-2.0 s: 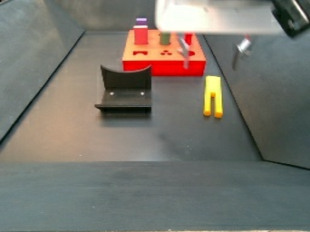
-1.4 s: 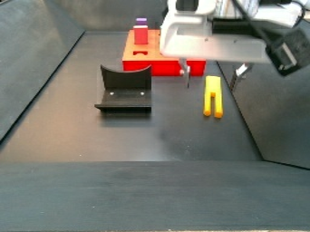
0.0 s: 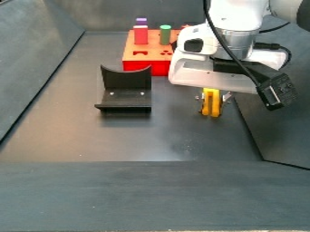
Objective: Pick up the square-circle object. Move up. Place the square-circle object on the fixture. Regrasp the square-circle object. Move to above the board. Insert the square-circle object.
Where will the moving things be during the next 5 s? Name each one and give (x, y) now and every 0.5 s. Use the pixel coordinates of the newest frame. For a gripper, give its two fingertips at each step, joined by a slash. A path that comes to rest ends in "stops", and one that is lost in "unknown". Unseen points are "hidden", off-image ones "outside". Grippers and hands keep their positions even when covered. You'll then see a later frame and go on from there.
yellow two-pronged square-circle peg: (211, 94) (212, 95) (213, 91) (214, 86) (218, 71) (221, 56) (221, 39) (216, 20) (204, 7) (186, 2) (172, 1)
gripper: (199, 109)/(220, 112) (203, 110)/(219, 112) (203, 110)/(219, 112) (205, 100)/(221, 103) (207, 89)/(224, 91) (210, 73)/(228, 76) (215, 55)/(235, 58) (216, 33)/(237, 36) (195, 20)/(215, 22) (177, 14)/(196, 16) (162, 15)/(181, 17)

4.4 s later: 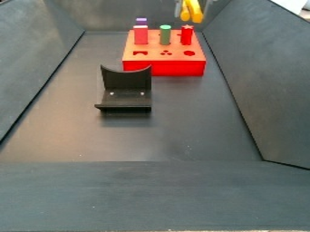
yellow two-pronged square-circle peg: (189, 2) (174, 0) (164, 7) (150, 8) (137, 9) (128, 12) (126, 32) hidden hidden hidden (126, 73)
gripper: (180, 15)/(199, 17) (163, 12)/(183, 14) (154, 25)/(174, 25) (141, 29)/(161, 28) (127, 30)/(147, 29) (117, 30)/(137, 29) (118, 54)/(136, 54) (118, 78)/(135, 78) (118, 96)/(133, 96) (105, 86)/(141, 86) (100, 64)/(140, 63)

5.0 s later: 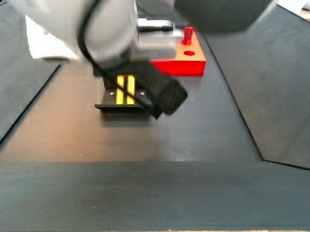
gripper: (100, 64)/(140, 63) (112, 59)/(151, 58) (135, 59)/(175, 58) (155, 55)/(192, 59) (160, 46)/(190, 53) (163, 46)/(186, 54) (166, 48)/(181, 55) (169, 50)/(175, 53) (166, 50)/(168, 51) (152, 51)/(151, 52) (142, 51)/(139, 52)

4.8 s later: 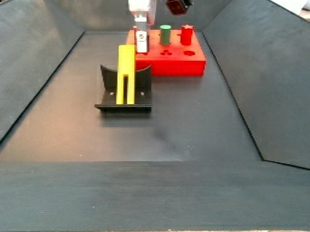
gripper: (146, 51)/(144, 52) (136, 51)/(132, 52) (130, 52)/(124, 52) (128, 52)/(123, 52) stops

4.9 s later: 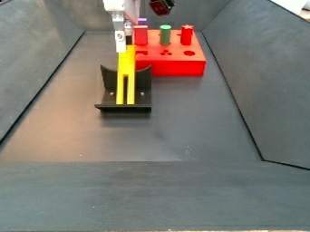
yellow two-pronged square-circle peg: (126, 73) (121, 50) (116, 27) (112, 13) (108, 0) hidden hidden hidden hidden hidden (172, 0)
gripper: (128, 52)/(123, 52) (123, 38)/(119, 37) (117, 10)/(112, 6) outside outside outside outside outside outside outside outside

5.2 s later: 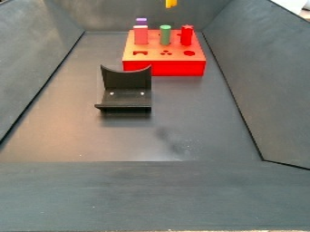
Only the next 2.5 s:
yellow two-pronged square-circle peg: (172, 0) (175, 0) (176, 4) (185, 7) (185, 12) (185, 17)
gripper: outside outside outside outside outside outside/(186, 3)

